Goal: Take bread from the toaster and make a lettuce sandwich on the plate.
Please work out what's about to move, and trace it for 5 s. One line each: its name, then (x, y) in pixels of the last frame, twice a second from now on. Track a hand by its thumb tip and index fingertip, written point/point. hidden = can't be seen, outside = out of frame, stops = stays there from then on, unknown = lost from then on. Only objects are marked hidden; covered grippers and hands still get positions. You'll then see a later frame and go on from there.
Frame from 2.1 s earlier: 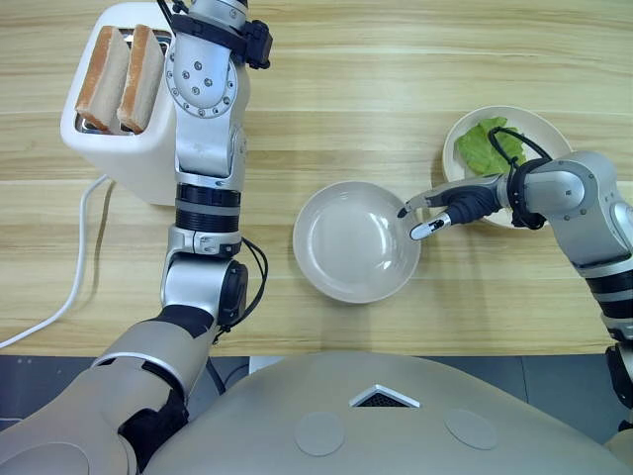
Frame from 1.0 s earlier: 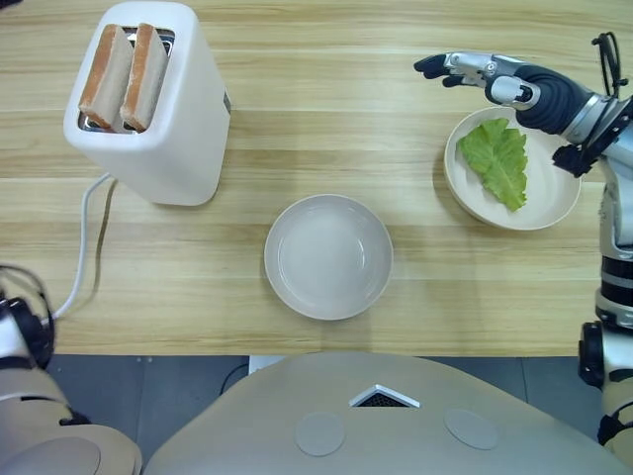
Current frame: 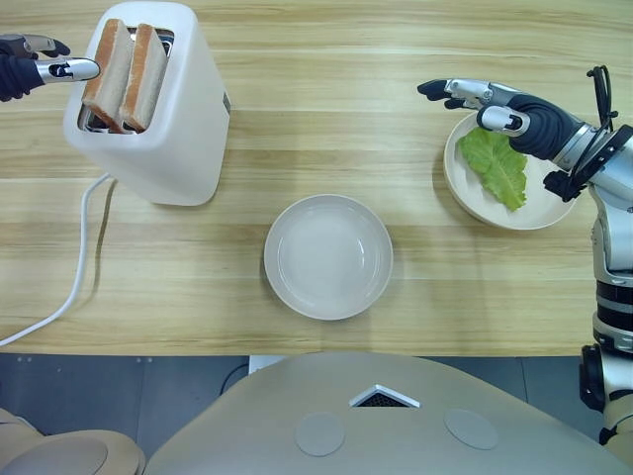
slice of white bread: (111, 77) (111, 77) (109, 77) (108, 76) (89, 47) (143, 35) (284, 125) (330, 227) (321, 252) (325, 258) (327, 257)
left robot hand: (97, 69)/(67, 51) (103, 72)/(71, 47) (105, 81)/(82, 50) (108, 90)/(93, 54) (82, 13)/(69, 2) outside (269, 76)/(279, 68) (334, 194)/(347, 186) (337, 198)/(342, 204) (304, 139)/(314, 143) (275, 111)/(294, 106)
right robot hand: (480, 119)/(420, 89) (474, 126)/(417, 97) (474, 129)/(416, 101) (475, 132)/(414, 105) (476, 132)/(420, 109) (473, 129)/(420, 108) (507, 94)/(450, 73) (556, 43)/(493, 25) (534, 49)/(486, 28) (517, 122)/(516, 85) (513, 161)/(534, 119)

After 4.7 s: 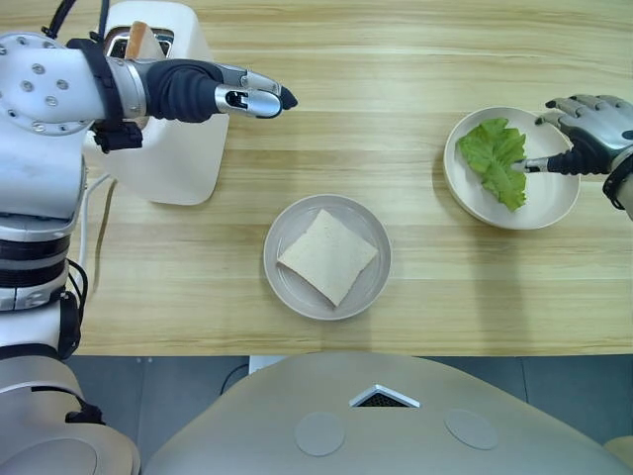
left robot hand: (278, 105)/(294, 102) (274, 114)/(294, 109) (270, 124)/(294, 115) (271, 126)/(296, 114) (274, 122)/(299, 109) (273, 122)/(298, 105) (271, 125)/(296, 107) (265, 124)/(291, 105) (264, 125)/(291, 105) (261, 130)/(289, 107) (254, 128)/(284, 103)
right robot hand: (513, 166)/(537, 122) (513, 157)/(533, 117) (513, 147)/(528, 113) (511, 145)/(522, 113) (511, 147)/(516, 118) (517, 153)/(515, 123) (515, 158)/(504, 131) (522, 135)/(505, 117) (525, 125)/(516, 108) (522, 135)/(518, 110) (515, 148)/(511, 126)

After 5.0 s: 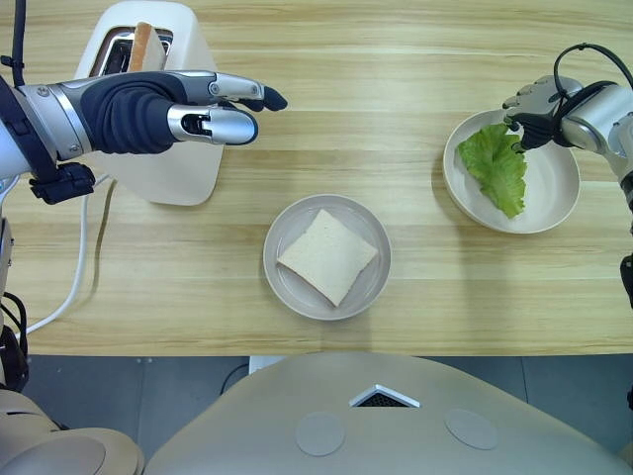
left robot hand: (254, 128)/(284, 103) (251, 124)/(281, 102) (249, 125)/(279, 103) (246, 127)/(277, 105) (244, 129)/(275, 106) (245, 129)/(275, 106) (245, 129)/(276, 106) (245, 128)/(276, 106) (244, 125)/(276, 104) stops
right robot hand: (515, 148)/(511, 126) (528, 156)/(524, 133) (527, 164)/(523, 139) (525, 173)/(521, 145) (525, 179)/(520, 151) (527, 180)/(521, 152) (529, 181)/(522, 153) (530, 182)/(522, 154) (528, 173)/(522, 145) (526, 171)/(520, 144) (527, 164)/(521, 140)

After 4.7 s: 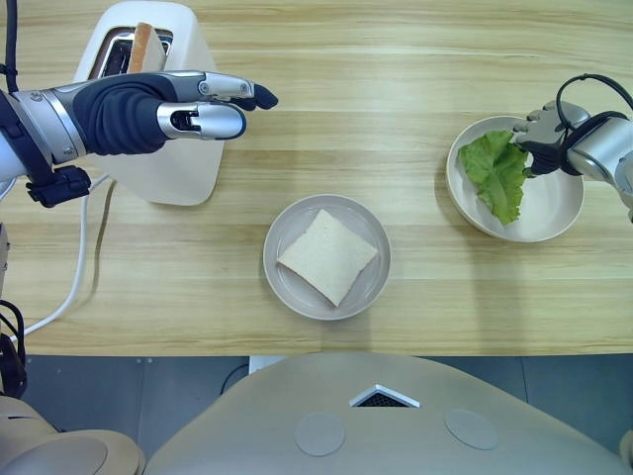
green lettuce leaf: (496, 174) (495, 177) (494, 179) (493, 181) (494, 186) (494, 189) (492, 195) (518, 190) (472, 198) (405, 209) (362, 240)
cream plate: (515, 179) (516, 180) (518, 181) (517, 181) (519, 186) (518, 189) (518, 189) (524, 188) stops
left robot hand: (242, 122)/(274, 101) (240, 126)/(272, 104) (237, 131)/(270, 107) (252, 134)/(286, 107) (257, 130)/(293, 106) (254, 129)/(287, 104) (244, 126)/(279, 102) (241, 126)/(277, 101) (226, 111)/(271, 72) (208, 92)/(263, 36) (166, 53)/(184, 2)
right robot hand: (525, 173)/(518, 146) (529, 157)/(524, 136) (533, 141)/(529, 126) (515, 139)/(522, 113) (492, 166)/(503, 127) (509, 175)/(512, 123) (503, 197)/(502, 145) (523, 184)/(513, 161) (478, 187)/(462, 172) (416, 198)/(394, 184) (367, 225)/(344, 216)

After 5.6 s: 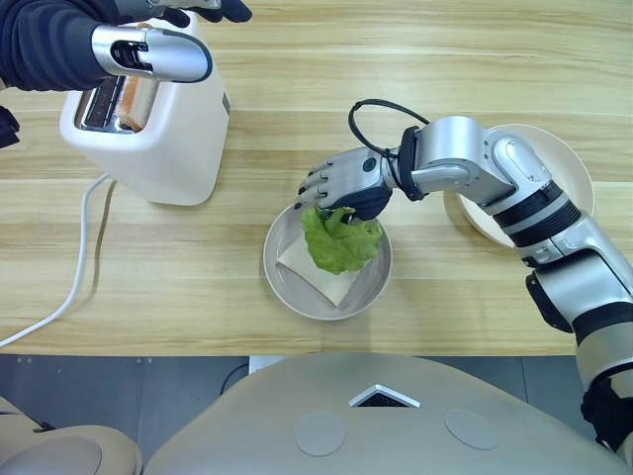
slice of white bread: (142, 78) (140, 77) (137, 76) (137, 76) (141, 78) (141, 78) (141, 78) (136, 77) (141, 47) (149, 10) (213, 79)
green lettuce leaf: (339, 238) (334, 243) (328, 248) (323, 252) stops
left robot hand: (207, 62)/(246, 15) (196, 60)/(206, 15) (186, 58)/(166, 15) (176, 52)/(132, 12) (168, 41)/(121, 3) (169, 59)/(125, 18) (165, 70)/(127, 29) (150, 83)/(130, 45) outside outside outside
right robot hand: (345, 220)/(323, 213) (386, 196)/(361, 164) (426, 172)/(398, 116) (460, 152)/(430, 77) (464, 150)/(437, 79) (468, 156)/(443, 87) (471, 159)/(447, 90) (476, 160)/(455, 92) (480, 153)/(461, 87) (484, 144)/(468, 80) (488, 200)/(438, 137)

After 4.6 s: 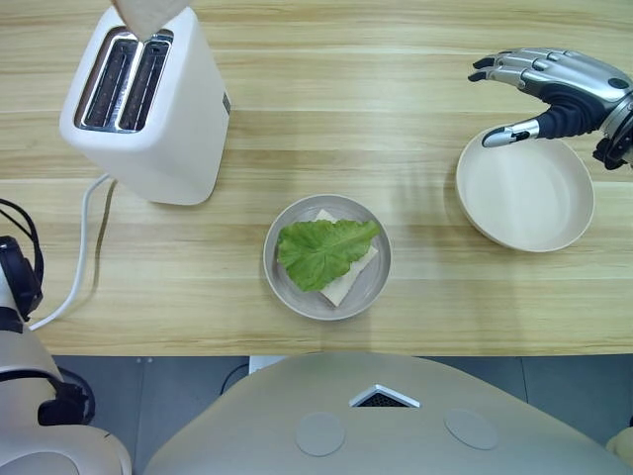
slice of white bread: (150, 2) (228, 98) (306, 194) (333, 234) (326, 237) (319, 240) (322, 238) stops
left robot hand: outside outside (347, 204)/(351, 192) (345, 207)/(349, 195) (340, 212)/(344, 201) (342, 193)/(344, 186) (347, 143)/(352, 134) (297, 213)/(315, 192) (244, 303)/(253, 292) (231, 316)/(239, 308) (242, 310)/(250, 303)
right robot hand: (485, 142)/(470, 78) (489, 214)/(431, 152) (494, 285)/(392, 225) (455, 299)/(358, 251) (404, 279)/(335, 248) (377, 269)/(327, 248) (388, 255)/(329, 232) (439, 259)/(378, 240) (472, 309)/(450, 306) (442, 327)/(434, 325) (417, 330)/(409, 327)

